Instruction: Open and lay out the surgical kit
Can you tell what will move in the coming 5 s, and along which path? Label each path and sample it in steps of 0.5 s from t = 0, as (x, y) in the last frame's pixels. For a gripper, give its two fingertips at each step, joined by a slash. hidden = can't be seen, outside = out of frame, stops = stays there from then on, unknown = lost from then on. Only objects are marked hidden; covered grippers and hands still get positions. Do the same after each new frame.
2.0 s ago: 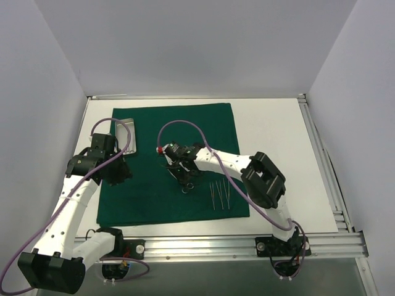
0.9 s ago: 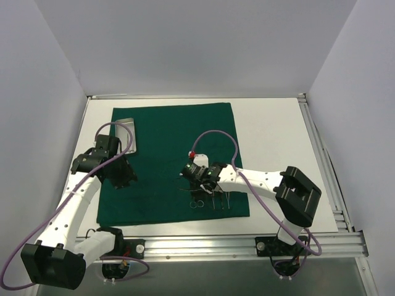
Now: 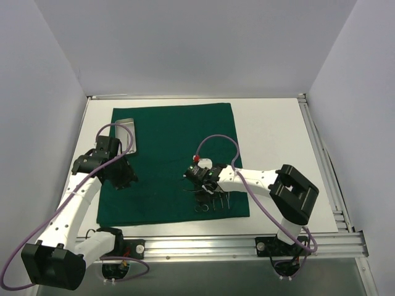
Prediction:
robot's left gripper: (130, 185)/(138, 180) (129, 186)/(140, 179) (128, 175)/(140, 169) (123, 145)/(132, 142) (118, 135)/(124, 133) (122, 137)/(129, 136) (125, 140)/(132, 139) (126, 142)/(130, 141) (128, 142)/(128, 142) (124, 137)/(124, 137) (130, 127)/(131, 127)
robot's right gripper: (200, 201)/(201, 201) (198, 202)/(204, 201) (186, 165)/(205, 163) (216, 136)/(233, 137) (222, 128)/(237, 129) (226, 127)/(240, 128) (229, 128)/(242, 129) (229, 128)/(243, 129) (230, 132)/(244, 133) (228, 131)/(243, 133) (226, 134)/(241, 136)

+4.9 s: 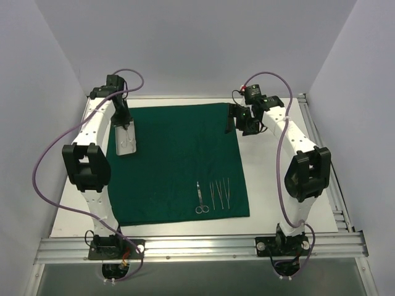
ring-handled steel forceps: (127, 137) (148, 156) (147, 161) (147, 161) (147, 161) (144, 160) (141, 149) (149, 148) (158, 153) (164, 157) (170, 156)
robot's left gripper: (126, 129)/(126, 129) (146, 145)/(146, 145) (142, 151)/(153, 151) (137, 164)/(145, 165) (137, 168)/(144, 169) (140, 169)/(141, 169) (138, 159)/(138, 159) (151, 156)/(151, 156) (160, 165)/(160, 165) (161, 166)/(161, 166) (155, 165)/(166, 168)
robot's right gripper: (226, 132)/(241, 134) (226, 143)/(241, 144) (225, 146)/(241, 147) (224, 145)/(240, 147) (222, 145)/(238, 146) (222, 144)/(238, 145) (220, 142)/(237, 143) (195, 137)/(207, 137) (165, 137)/(174, 140) (159, 148)/(164, 149) (168, 151)/(168, 151)

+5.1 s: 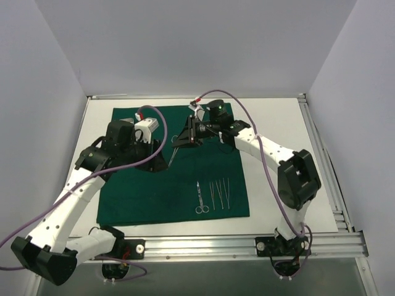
ring-handled steel forceps: (175, 150) (173, 139) (167, 139) (165, 154) (165, 169) (165, 178) hidden hidden hidden (189, 179) (176, 174)
robot's left gripper: (157, 163)/(168, 166) (170, 158)/(174, 159) (165, 160)/(165, 160) (162, 178)/(162, 178) (165, 193)/(165, 193) (166, 198)/(166, 198) (167, 201)/(167, 201) (167, 201)/(167, 201) (158, 199)/(170, 197) (136, 192)/(154, 190) (104, 178)/(127, 170)
robot's right gripper: (172, 147)/(172, 147) (171, 131)/(171, 131) (176, 131)/(185, 130) (182, 168)/(186, 157) (169, 178)/(169, 165) (166, 185)/(164, 174) (167, 184)/(165, 176) (168, 185)/(168, 183) (172, 182)/(172, 180) (182, 177)/(183, 175) (172, 174)/(173, 173)

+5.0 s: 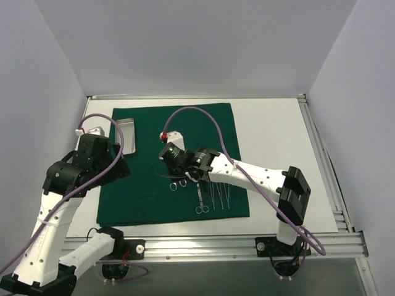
ring-handled steel forceps: (176, 174) (180, 185) (184, 194) (185, 197) stops
robot's left gripper: (104, 178)/(127, 170) (105, 184)/(127, 175) (108, 189)/(130, 179) (110, 189)/(131, 180) (111, 191)/(133, 183) (113, 191)/(135, 184) (114, 190)/(136, 183) (118, 160)/(134, 156) (120, 139)/(126, 138) (123, 135)/(129, 134) (125, 140)/(133, 139)
robot's right gripper: (172, 174)/(173, 174) (181, 186)/(183, 186) (182, 195)/(184, 195) (184, 199)/(185, 199) (183, 199)/(185, 199) (182, 199)/(186, 199) (182, 192)/(186, 192) (207, 137)/(208, 137) (230, 132)/(231, 132) (240, 130)/(241, 130) (241, 131)/(241, 131)

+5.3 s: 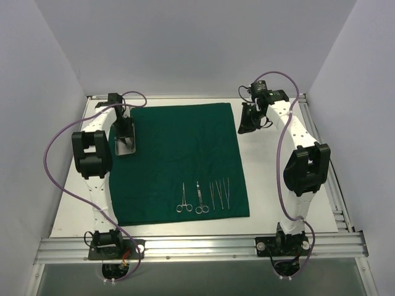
slim steel scalpel handle: (133, 139) (132, 139) (130, 139) (129, 139) (129, 139) (129, 139) (129, 139) (128, 139) (127, 139) (125, 138) (124, 134)
robot's left gripper: (126, 143)/(134, 142) (125, 146)/(134, 145) (125, 147)/(131, 147) (127, 146)/(129, 146) (127, 141)/(127, 141) (124, 139)/(127, 139) (125, 145)/(130, 145) (126, 151)/(130, 151) (127, 151)/(128, 151) (126, 146)/(126, 146) (124, 137)/(124, 137)

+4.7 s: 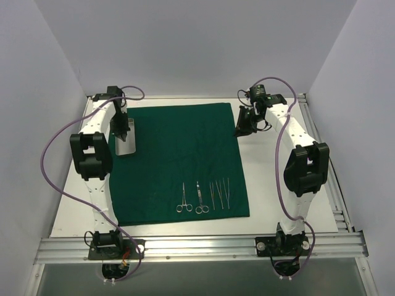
slim steel scalpel handle: (124, 137) (123, 133) hidden hidden (165, 197) (167, 197) (169, 197) stops
robot's left gripper: (125, 141)/(125, 141) (130, 139)/(130, 139) (150, 161)/(150, 161) (160, 191)/(160, 191) (164, 205)/(164, 205) (169, 204)/(169, 204) (170, 207)/(170, 207) (165, 210)/(173, 210) (160, 205)/(173, 205) (156, 183)/(177, 180) (164, 184)/(176, 174)
robot's right gripper: (234, 135)/(234, 136) (232, 135)/(232, 135) (234, 143)/(234, 143) (231, 150)/(231, 150) (232, 157)/(232, 157) (233, 157)/(234, 157) (234, 159)/(234, 159) (234, 159)/(234, 159) (234, 159)/(234, 159) (222, 155)/(240, 159) (219, 167)/(236, 171)

